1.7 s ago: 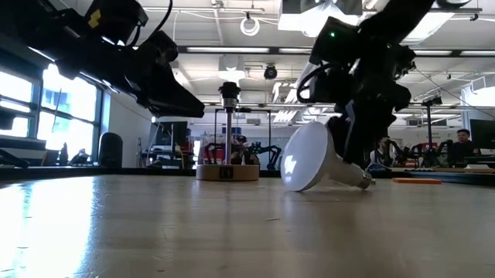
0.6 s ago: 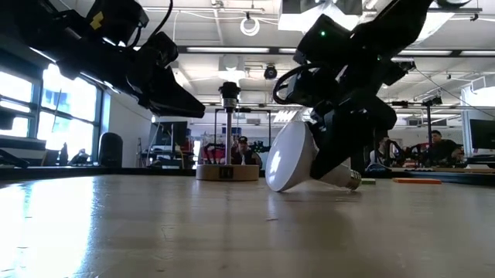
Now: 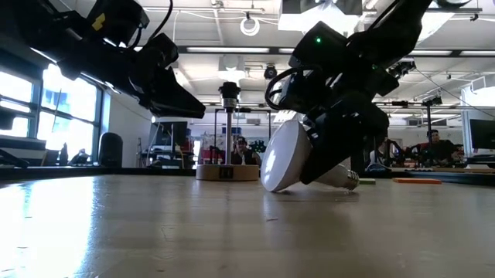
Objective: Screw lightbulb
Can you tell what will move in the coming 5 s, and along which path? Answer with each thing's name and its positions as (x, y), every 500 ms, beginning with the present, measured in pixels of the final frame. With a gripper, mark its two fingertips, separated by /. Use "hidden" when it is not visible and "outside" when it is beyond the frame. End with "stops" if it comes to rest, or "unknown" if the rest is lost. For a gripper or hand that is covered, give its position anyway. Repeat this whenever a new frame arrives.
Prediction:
white light bulb: (304, 160) (284, 150) (271, 82) (293, 104) (323, 153) (328, 163) (325, 159) (313, 154) (288, 65) (278, 10) (276, 1)
robot's left gripper: (203, 115)/(204, 110) (203, 115)/(204, 110) (203, 115)/(203, 111) (210, 99)/(210, 94) (211, 98)/(211, 93) (210, 100)/(210, 96) (209, 102)/(210, 97) (209, 102)/(209, 97) (208, 105)/(208, 101) (260, 47)/(259, 40) (280, 22)/(279, 9)
robot's right gripper: (302, 182)/(285, 186) (295, 178)/(287, 182) (269, 108)/(267, 111) (319, 149)/(318, 155) (337, 173)/(333, 183) (335, 144)/(325, 154) (340, 173)/(328, 179) (330, 171)/(322, 175) (287, 91)/(284, 97) outside outside

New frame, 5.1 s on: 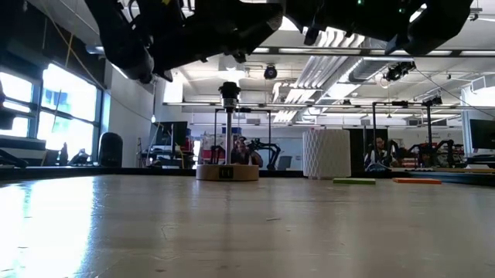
white light bulb: (275, 2) (276, 2) (277, 4) (279, 7) (279, 9) (279, 11) (277, 7) (275, 2) (265, 4) (254, 6) (254, 8)
robot's left gripper: (282, 21)/(282, 9) (286, 14)/(285, 8) (287, 17)/(285, 11) (285, 32)/(283, 24) (285, 44)/(282, 37) (285, 45)/(282, 38) (284, 49)/(282, 42) (265, 113)/(261, 103) (220, 108)/(229, 108) (229, 100)/(239, 98) (238, 101)/(244, 99)
robot's right gripper: outside outside outside/(265, 9) (276, 12)/(273, 28) (267, 2)/(264, 21) (266, 7)/(263, 19) (266, 7)/(264, 19) outside outside/(255, 6) (245, 4)/(243, 14) (242, 22)/(241, 30)

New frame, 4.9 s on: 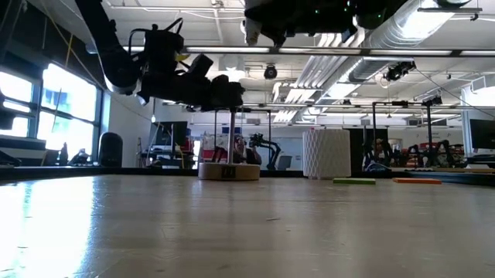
white light bulb: (253, 9) (260, 3) (244, 2) hidden hidden hidden hidden hidden hidden hidden hidden
lamp with round wooden base: (230, 134) (236, 107) (224, 97) (210, 91) (200, 78) (198, 80) (198, 78) (194, 71) (193, 69) (183, 72) (170, 76)
robot's left gripper: (236, 102)/(243, 101) (252, 76)/(250, 72) (247, 51)/(235, 41) (238, 37)/(223, 27) (235, 15)/(217, 3) (236, 19)/(219, 7) (234, 7)/outside outside outside outside outside
robot's right gripper: (244, 13)/(243, 20) outside/(247, 6) outside outside outside outside outside outside outside outside outside

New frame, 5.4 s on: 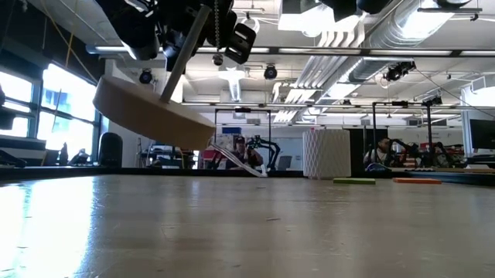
white light bulb: hidden hidden hidden (241, 2) (246, 2) (256, 3) (265, 3) (265, 3) (280, 5) (299, 8) (297, 11)
lamp with round wooden base: (166, 76) (184, 83) (247, 94) (275, 106) (274, 108) (275, 113) (277, 114) (278, 114) (288, 115) (302, 117) (301, 120)
robot's left gripper: outside outside (245, 25)/(229, 13) (254, 54)/(245, 48) (256, 62)/(250, 59) (250, 75)/(249, 74) (253, 77)/(247, 73) (283, 65)/(266, 56) (290, 57)/(278, 50) (305, 64)/(306, 62) (291, 77)/(294, 78)
robot's right gripper: outside outside outside (212, 5)/(218, 15) (222, 20)/(229, 30) (237, 35)/(246, 42) (245, 33)/(254, 39) (246, 34)/(255, 40) (257, 38)/(267, 44) (280, 42)/(292, 48) (288, 55)/(301, 59)

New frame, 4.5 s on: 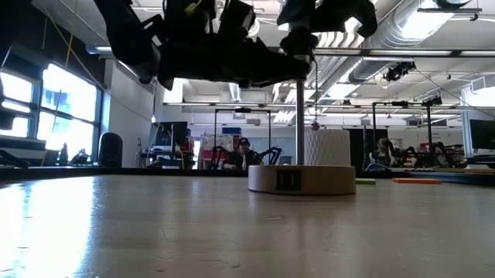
white light bulb: (299, 8) (297, 11) (295, 13) (293, 13) (295, 15) (298, 17) (298, 18) (298, 18) (298, 19) (296, 19) (288, 18)
robot's left gripper: (305, 64)/(306, 62) (291, 77)/(294, 78) (266, 77)/(269, 78) (260, 77)/(263, 78) (260, 78)/(263, 78) (260, 82)/(263, 82) (264, 80)/(266, 80) (268, 83)/(270, 83) (268, 85)/(269, 85) (268, 86)/(269, 86) (268, 89)/(268, 89)
robot's right gripper: (280, 42)/(292, 48) (288, 55)/(301, 59) (281, 61)/(296, 64) (278, 57)/(296, 61) (282, 45)/(302, 51) (289, 47)/(309, 51) (317, 50)/(328, 52) (311, 39)/(309, 53) (305, 26)/(293, 43) (300, 27)/(285, 45) (291, 36)/(285, 45)

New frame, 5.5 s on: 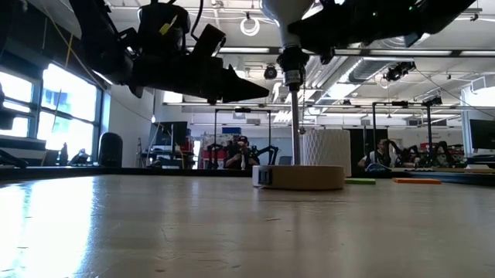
white light bulb: (288, 17) (300, 21) (304, 24) (306, 23) (304, 23) (303, 23) (304, 24) (304, 24) (303, 24) (298, 23) (288, 20)
robot's left gripper: (266, 93)/(267, 93) (270, 70)/(271, 70) (269, 72)/(271, 72) (268, 74)/(270, 74) (268, 75)/(270, 75) (268, 77)/(270, 78) (268, 77)/(270, 78) (268, 78)/(269, 78) (268, 79)/(269, 79) stops
robot's right gripper: (286, 42)/(284, 49) (296, 51)/(301, 56) (298, 58)/(305, 63) (300, 56)/(308, 62) (297, 59)/(310, 66) (302, 36)/(311, 50) (309, 41)/(303, 57) (310, 31)/(296, 49) (310, 32)/(296, 47) (304, 38)/(297, 47) (300, 47)/(296, 53)

